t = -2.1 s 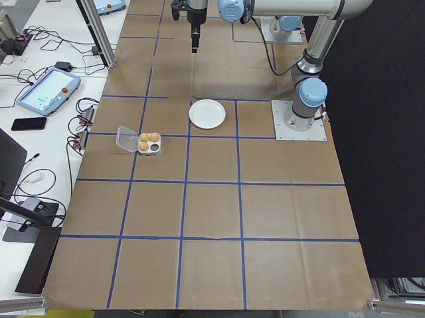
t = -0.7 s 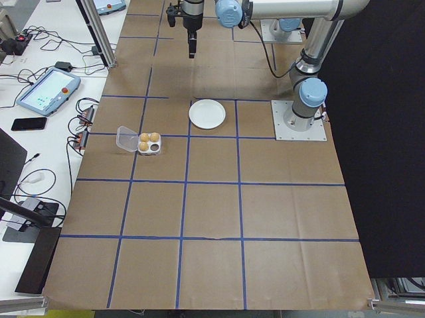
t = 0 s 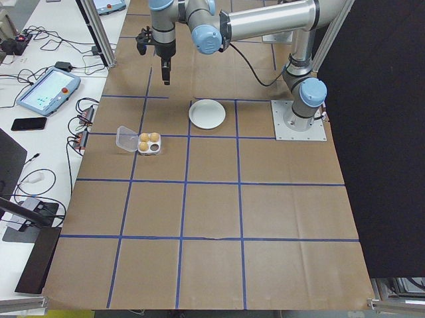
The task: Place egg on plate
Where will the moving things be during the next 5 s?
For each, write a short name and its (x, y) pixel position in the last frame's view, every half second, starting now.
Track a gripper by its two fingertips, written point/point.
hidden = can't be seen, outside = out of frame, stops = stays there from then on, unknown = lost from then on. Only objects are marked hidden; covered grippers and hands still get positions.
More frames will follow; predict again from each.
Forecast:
brown egg: (155, 137) (155, 137) (155, 137) (155, 137) (155, 137) (155, 137) (155, 137) (155, 137) (161, 127) (167, 115) (173, 104)
robot's left gripper: (168, 84)/(169, 69) (151, 106)/(154, 90) (149, 124)/(154, 108) (150, 138)/(154, 123) (153, 144)/(157, 129) (152, 145)/(155, 132) (153, 143)/(155, 133) (154, 141)/(155, 136) (154, 138)/(155, 135) (158, 128)/(159, 124) (171, 109)/(171, 105)

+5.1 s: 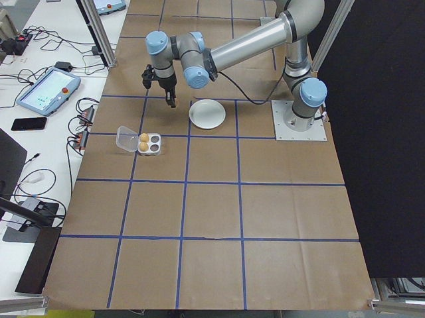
brown egg: (174, 102) (186, 104) (197, 106) (199, 109) (196, 112) (194, 116) stops
robot's left gripper: (175, 105)/(175, 102) (196, 106)/(196, 103) (201, 111)/(200, 103) (201, 115)/(201, 102) (193, 109)/(193, 96) (175, 105)/(176, 91) (162, 112)/(167, 98) (155, 128)/(164, 114) (136, 130)/(152, 120) (133, 136)/(152, 128) (136, 143)/(154, 136)

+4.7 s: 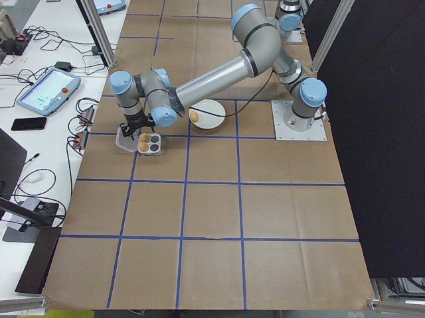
brown egg: (143, 146) (143, 146) (143, 146) (143, 146) (143, 145) (143, 144) (150, 136) (161, 123) (185, 106) (195, 104) (200, 106)
robot's left gripper: (134, 139)/(153, 132) (136, 144)/(154, 138) (137, 148)/(154, 142) (137, 149)/(151, 144) (139, 148)/(148, 145) (139, 146)/(147, 143) (139, 139)/(146, 137) (156, 126)/(162, 122) (183, 109)/(186, 104) (197, 104)/(198, 99) (200, 111)/(199, 101)

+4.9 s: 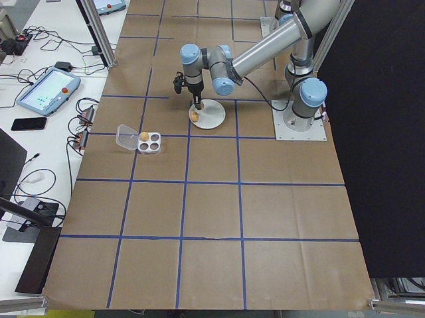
robot's left gripper: (199, 110)/(199, 102) (200, 111)/(199, 98) (196, 106)/(196, 93) (193, 98)/(192, 85) (176, 98)/(175, 84) (150, 115)/(151, 99) (140, 133)/(143, 118) (141, 141)/(144, 127) (142, 142)/(145, 130) (143, 141)/(145, 133) (143, 139)/(144, 135)

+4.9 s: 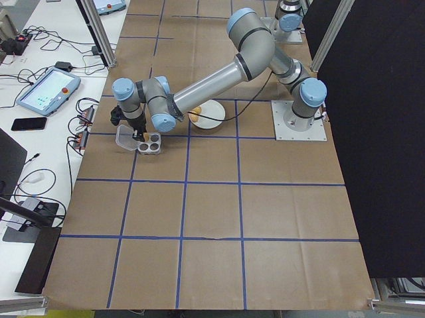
brown egg: (144, 136) (155, 124) (166, 112) (179, 102) (202, 104) (203, 111) (204, 118) (210, 121) stops
robot's left gripper: (143, 139)/(144, 135) (143, 135)/(144, 132) (152, 119)/(153, 116) (181, 102)/(181, 99) (202, 105)/(202, 103) (204, 116)/(203, 103) (201, 113)/(200, 100) (204, 97)/(202, 84) (207, 78)/(205, 65) (203, 59)/(201, 46) (200, 52)/(201, 39)

